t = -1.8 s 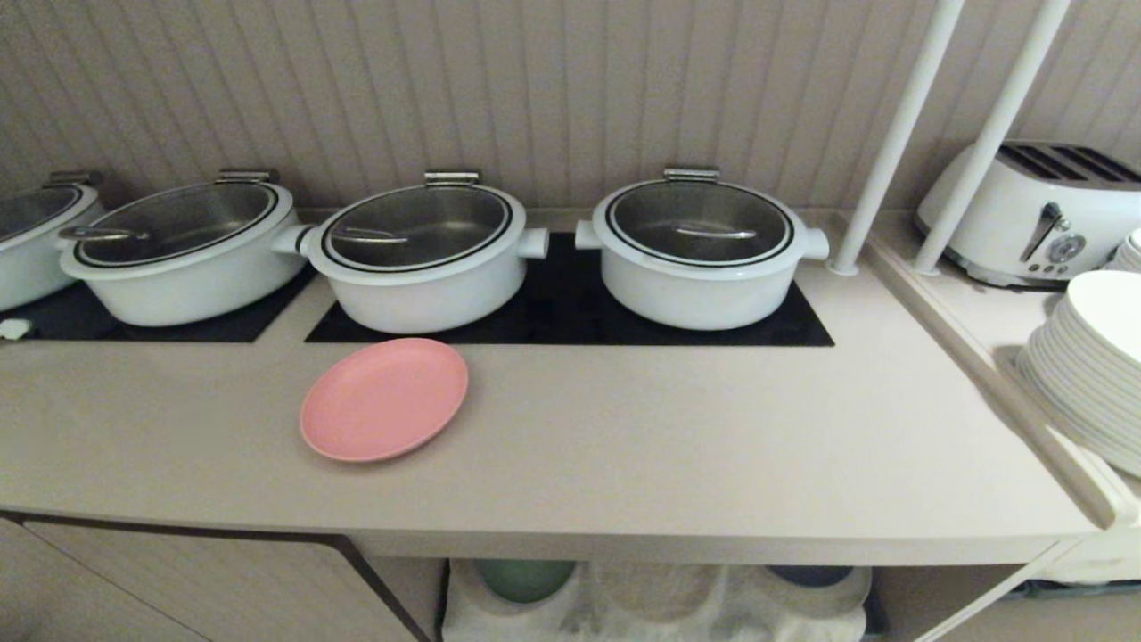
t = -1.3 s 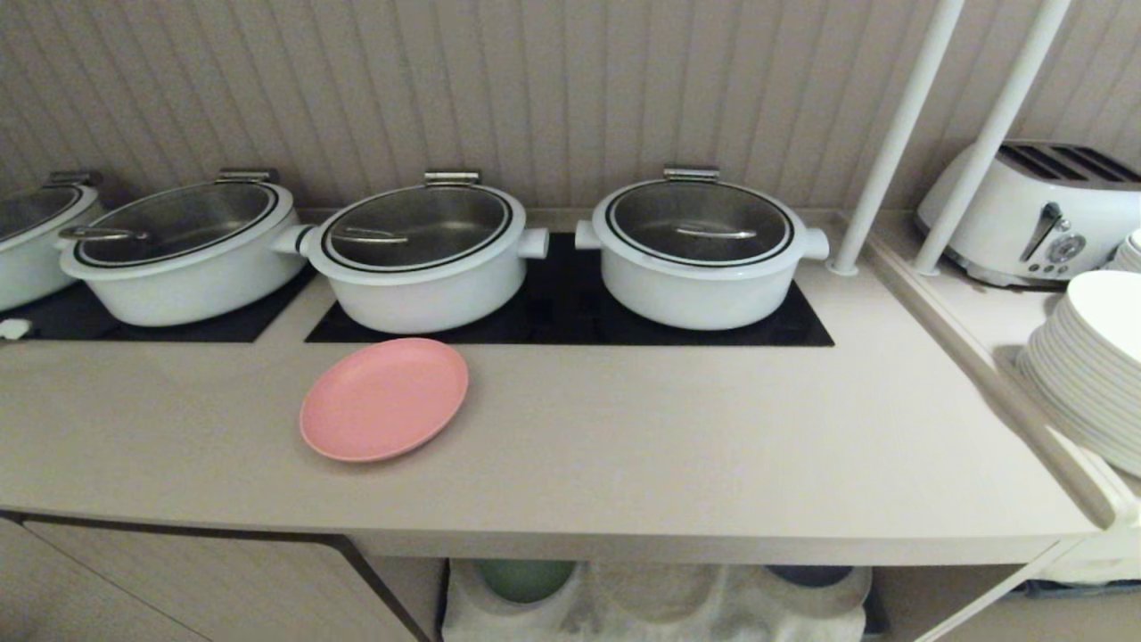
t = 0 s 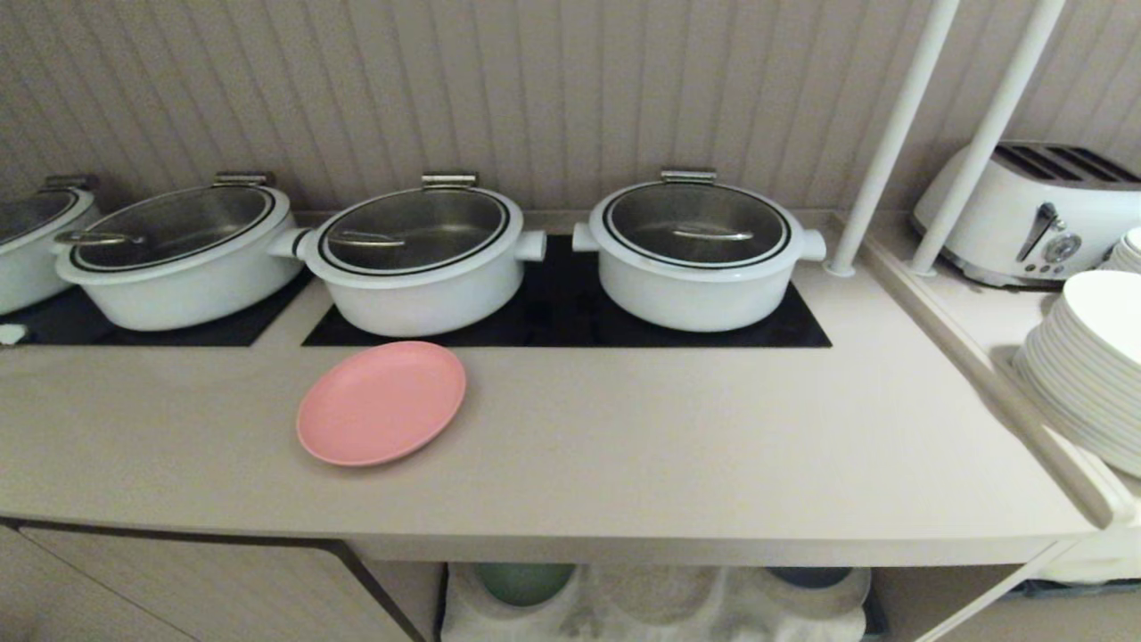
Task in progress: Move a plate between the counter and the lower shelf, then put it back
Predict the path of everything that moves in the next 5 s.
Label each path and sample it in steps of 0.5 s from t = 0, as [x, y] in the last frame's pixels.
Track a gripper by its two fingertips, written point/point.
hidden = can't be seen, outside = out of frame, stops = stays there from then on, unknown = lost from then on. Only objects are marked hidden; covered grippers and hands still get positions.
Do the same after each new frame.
pink plate: [380, 403] [452, 406] [524, 410] [604, 411] [665, 416] [688, 419] stops
robot's right gripper: outside outside outside outside outside outside outside outside outside [950, 425]/[952, 424] [907, 466]/[911, 465]

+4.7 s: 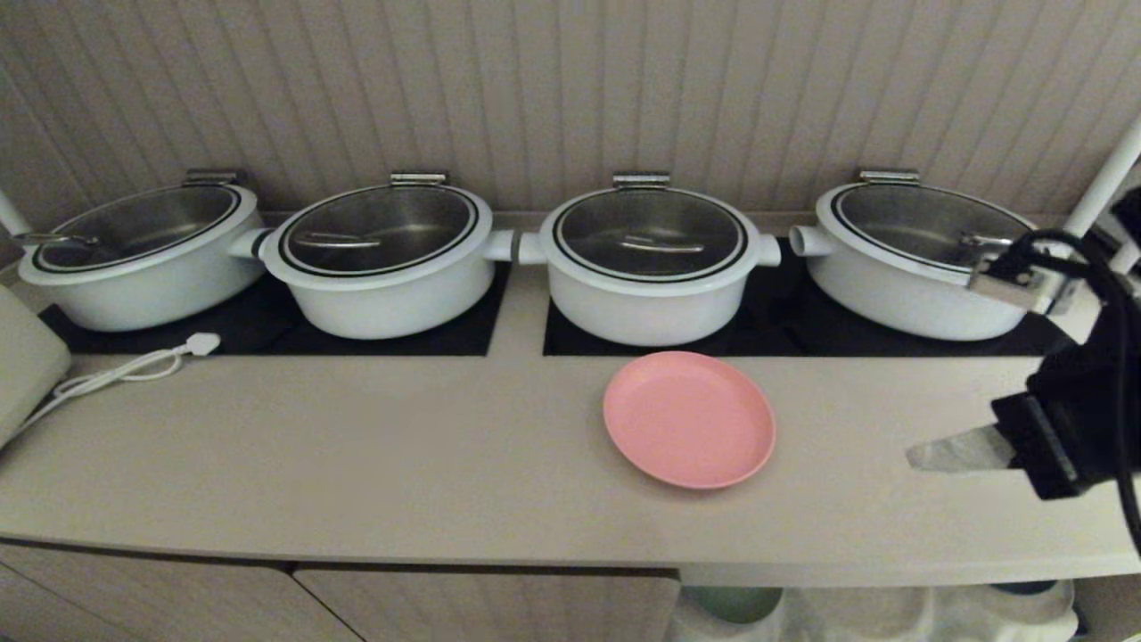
robot's right gripper: [913, 461]/[916, 460] [875, 438]/[879, 438] [783, 418]/[786, 418] [757, 427]/[788, 425] [734, 418]/[797, 415] [716, 418]/[788, 415] [709, 421]/[783, 418] [723, 421]/[773, 420] [746, 419]/[756, 418] [751, 419]/[761, 419] [777, 420]/[783, 420]

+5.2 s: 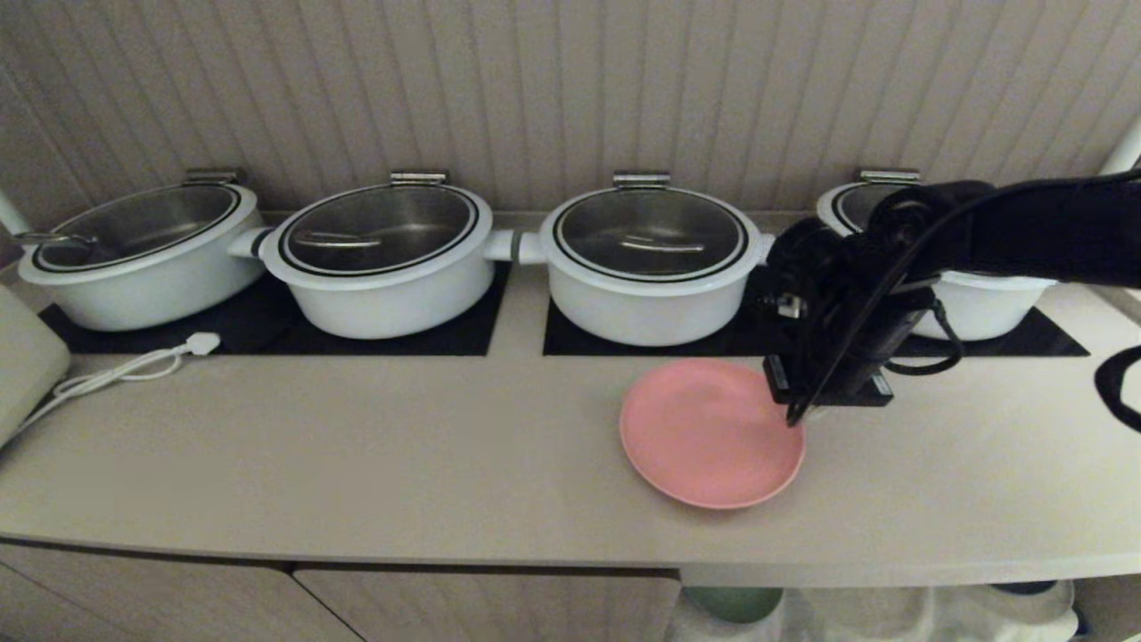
pink plate: [711, 433] [751, 447] [806, 473] [872, 520] [924, 568] [941, 606] [962, 634] [966, 640] [958, 640] stops
robot's right gripper: [793, 422]/[799, 422] [839, 430]/[844, 431] [901, 438]/[908, 438] [1003, 503]/[1011, 504] [1070, 585]/[1079, 587] outside outside outside outside stops

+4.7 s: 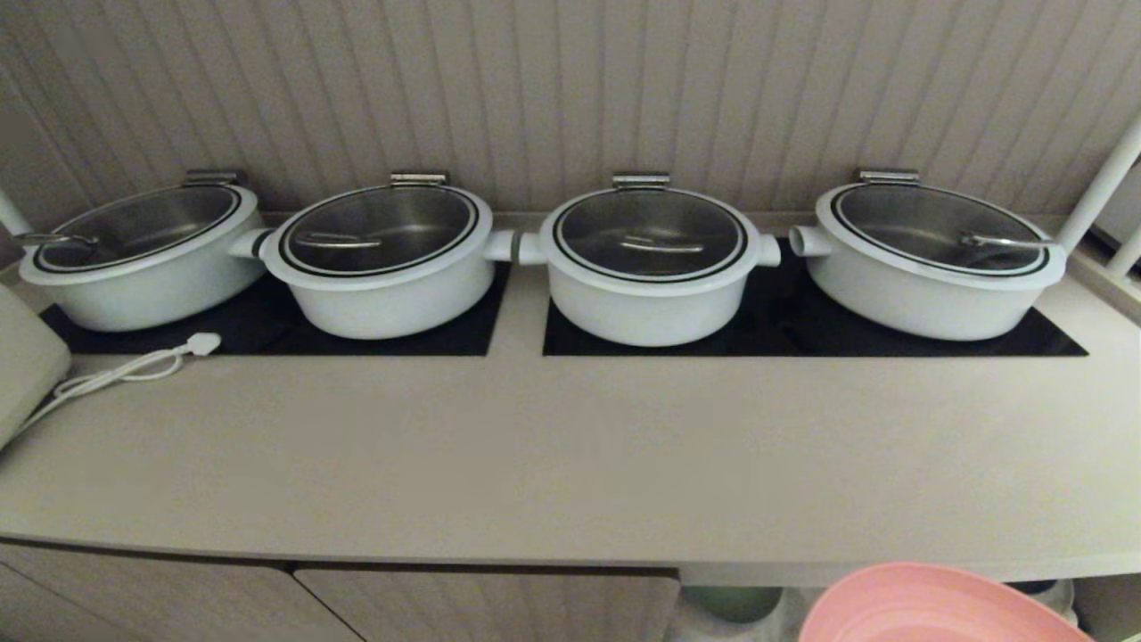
pink plate: [956, 640] [956, 640] [956, 640] [956, 640] [960, 640] [972, 640] [983, 640] stops

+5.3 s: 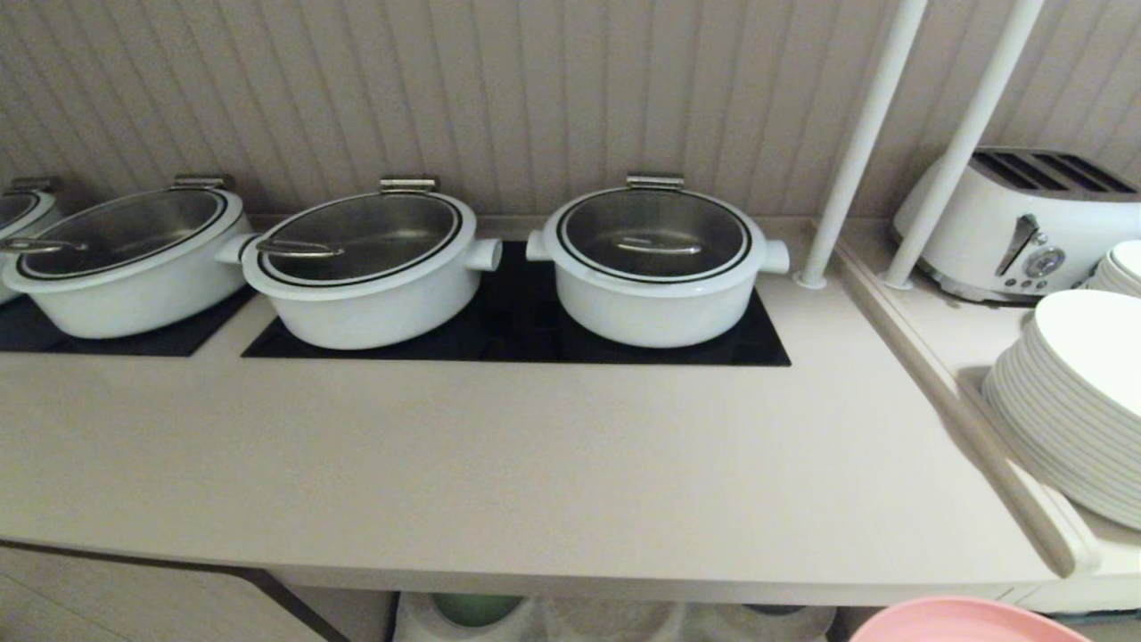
pink plate: [991, 640] [991, 640] [991, 640] [989, 640] [986, 640] [986, 640] [980, 640] [979, 640] [977, 640] [974, 640] [959, 640]

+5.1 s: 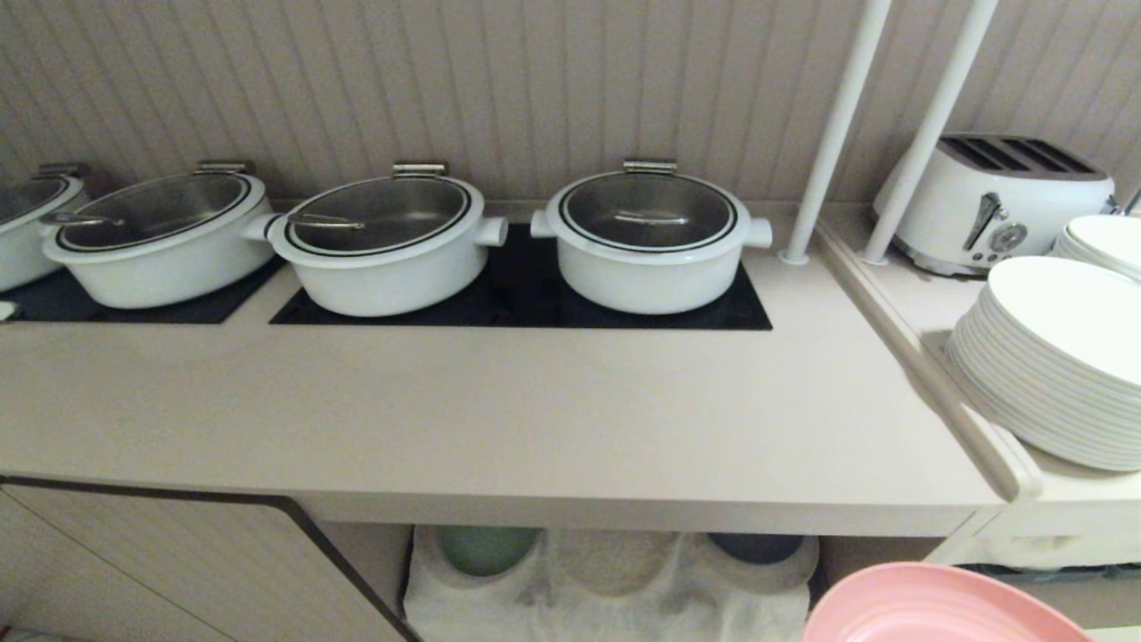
pink plate: [957, 640] [949, 640] [949, 640] [949, 640] [949, 640] [949, 640] [946, 640] [941, 640] [935, 640] [930, 633] [924, 625]

